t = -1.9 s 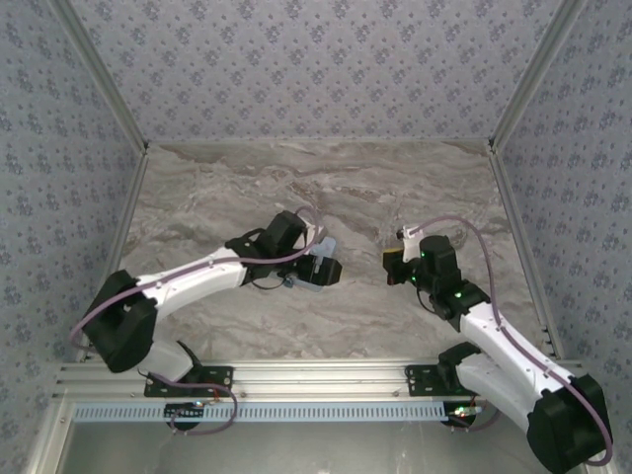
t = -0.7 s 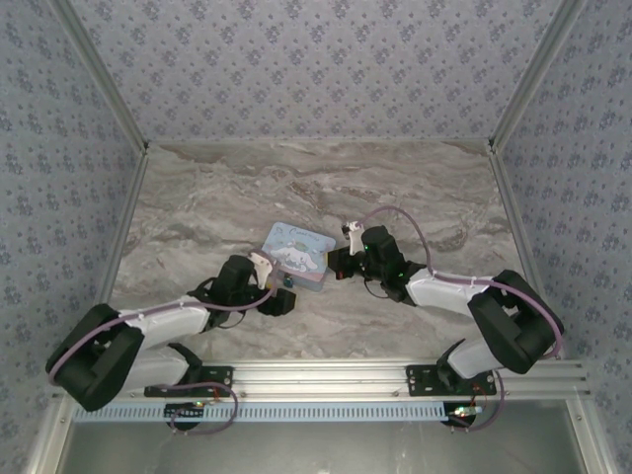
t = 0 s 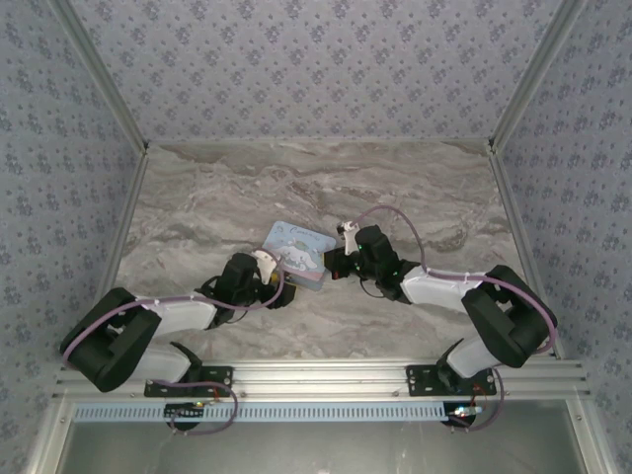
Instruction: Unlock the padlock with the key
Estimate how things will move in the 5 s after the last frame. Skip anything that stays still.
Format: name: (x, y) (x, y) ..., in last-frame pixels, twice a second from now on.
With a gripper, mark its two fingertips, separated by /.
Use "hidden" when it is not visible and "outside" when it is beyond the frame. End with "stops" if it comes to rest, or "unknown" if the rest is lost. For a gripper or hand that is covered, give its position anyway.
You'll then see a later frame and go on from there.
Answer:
light blue cartoon tin box: (298, 255) (299, 253) (301, 251) (301, 250) (304, 248) (310, 247) (312, 247) (310, 246) (308, 244) stops
robot's left gripper: (277, 277)/(294, 286) (281, 278)/(296, 287) (284, 275)/(295, 280) (287, 275)/(294, 278) (287, 276)/(293, 278) (294, 275)/(299, 275) (297, 274)/(301, 274) (294, 272)/(299, 272) (285, 269)/(295, 269) (286, 267)/(298, 268) (291, 263)/(302, 267)
robot's right gripper: (323, 255)/(324, 255) (323, 256)/(323, 256) (322, 256)/(323, 256) (325, 253)/(326, 253) (329, 257)/(330, 257) (332, 271)/(333, 271) (332, 274)/(332, 274) (333, 266)/(334, 266) (328, 255)/(328, 254) (321, 252)/(322, 252) (321, 253)/(322, 252)

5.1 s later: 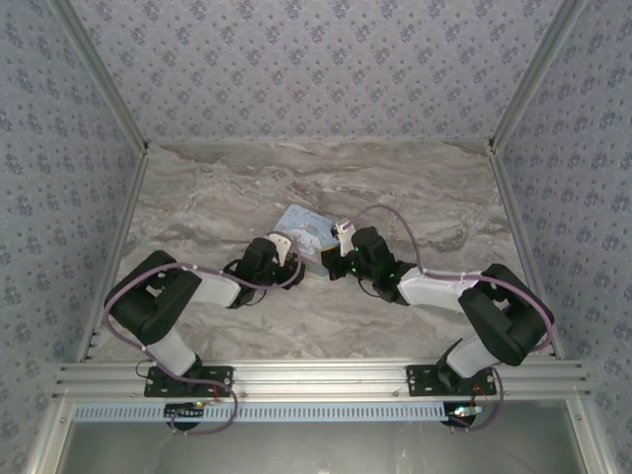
light blue cartoon tin box: (307, 240) (310, 235) (312, 233) (314, 231) (317, 233) (319, 235) (321, 234) stops
robot's left gripper: (292, 263)/(303, 267) (296, 259)/(306, 264) (297, 257)/(307, 262) (299, 257)/(306, 260) (304, 265)/(309, 266) (309, 265)/(314, 265) (317, 261)/(321, 259) (319, 256)/(323, 254) stops
robot's right gripper: (321, 252)/(322, 252) (321, 253)/(322, 253) (321, 253)/(322, 252) (326, 252)/(327, 252) (348, 273)/(348, 272) (346, 283)/(347, 283) (339, 282)/(340, 282) (337, 269)/(337, 268) (333, 266)/(333, 266) (330, 262)/(330, 261) (329, 261)/(330, 261)

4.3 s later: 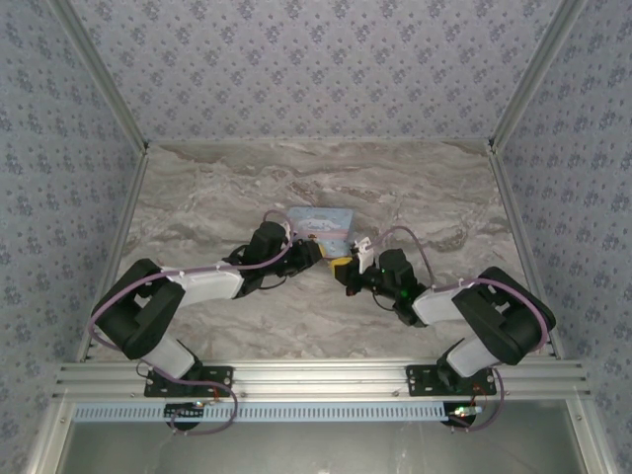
light blue cartoon tin box: (321, 232) (319, 230) (318, 228) (316, 226) (312, 224) (311, 223) (312, 222) (314, 221) (313, 219) stops
small blue padlock: (317, 248) (316, 246) (315, 244) (314, 242) (311, 240) (310, 241) (310, 241) (309, 240) (309, 238) stops
small metal key: (326, 260) (325, 258) (325, 256) (324, 254) (321, 252) (321, 253) (321, 252) (320, 250) (319, 247) (318, 244) (317, 241)
robot's left gripper: (319, 255)/(323, 253) (318, 254)/(322, 252) (319, 254)/(322, 252) (317, 250)/(320, 248) (315, 249)/(318, 247) (314, 250)/(317, 248) (314, 249)/(317, 247) (314, 250)/(317, 247) (314, 249)/(317, 246) (312, 246)/(315, 243) (311, 244)/(314, 242)
robot's right gripper: (332, 264)/(332, 263) (329, 262)/(330, 261) (329, 260)/(329, 260) (327, 255)/(328, 255) (325, 253)/(325, 253) (324, 254)/(324, 253) (324, 252)/(325, 251) (323, 250)/(323, 250) (321, 249)/(321, 249) (319, 245)/(319, 245) (316, 244)/(317, 243)

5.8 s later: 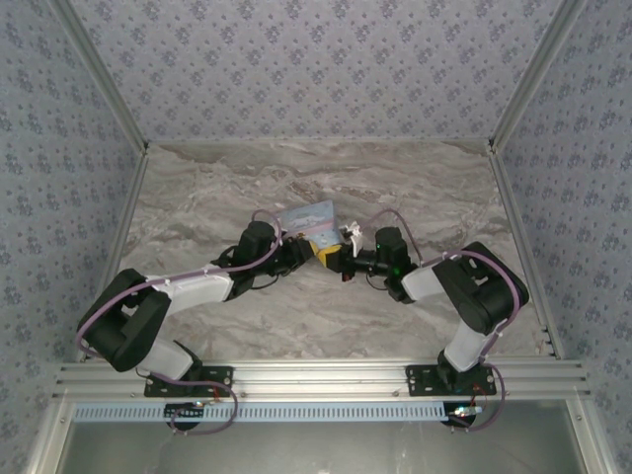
robot's right gripper: (320, 254)/(320, 254) (328, 262)/(333, 256) (325, 273)/(336, 260) (329, 277)/(342, 260) (324, 275)/(336, 262) (313, 265)/(322, 255) (310, 262)/(319, 254) (310, 263)/(314, 259) (309, 260)/(310, 259) stops

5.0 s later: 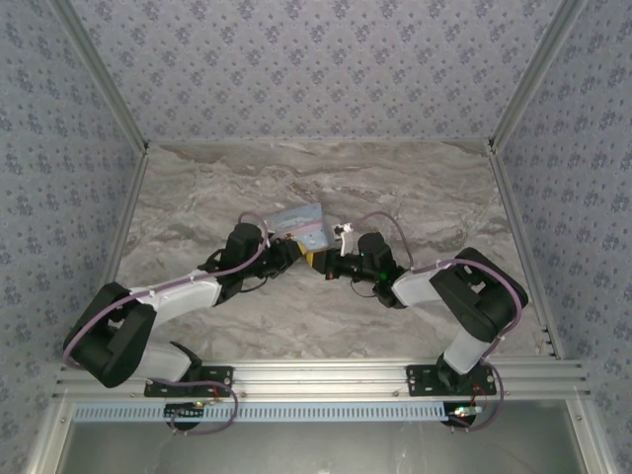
robot's right gripper: (307, 256)/(308, 256) (307, 250)/(308, 251) (307, 248)/(309, 248) (308, 250)/(313, 250) (307, 253)/(312, 251) (314, 262)/(321, 258) (307, 260)/(313, 257) (307, 259)/(310, 257) (308, 257)/(308, 257) stops

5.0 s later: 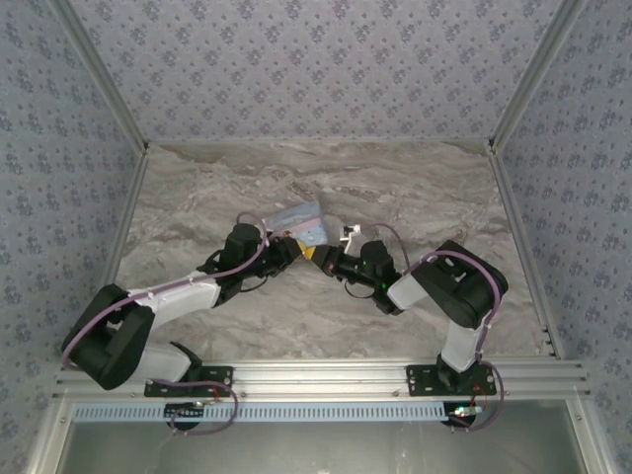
light blue cartoon tin box: (296, 228) (297, 227) (294, 231) (294, 232) (300, 236) (308, 242) (312, 242) (312, 242) (313, 241) (313, 240) (308, 245)
small blue padlock: (295, 242) (294, 240) (293, 240) (295, 244) (297, 260) (301, 271) (304, 270) (305, 270) (306, 270) (307, 270) (316, 277)
small metal key: hidden hidden hidden (303, 258) (304, 272) (307, 281) (309, 279) (310, 278) (311, 278) (312, 278) (322, 284)
robot's left gripper: (301, 252)/(303, 249) (299, 251)/(302, 248) (299, 250)/(301, 247) (300, 254)/(303, 252) (299, 267)/(302, 264) (302, 277)/(305, 274) (302, 280)/(311, 273) (275, 261)/(292, 250) (263, 234)/(281, 222) (280, 237)/(294, 228) (274, 264)/(290, 256)
robot's right gripper: (306, 252)/(306, 252) (305, 251)/(305, 251) (304, 250)/(304, 251) (307, 256)/(310, 262) (325, 263)/(335, 266) (337, 269)/(349, 269) (334, 279)/(346, 275) (340, 268)/(361, 265) (333, 252)/(358, 255) (320, 241)/(345, 243) (314, 234)/(338, 231)

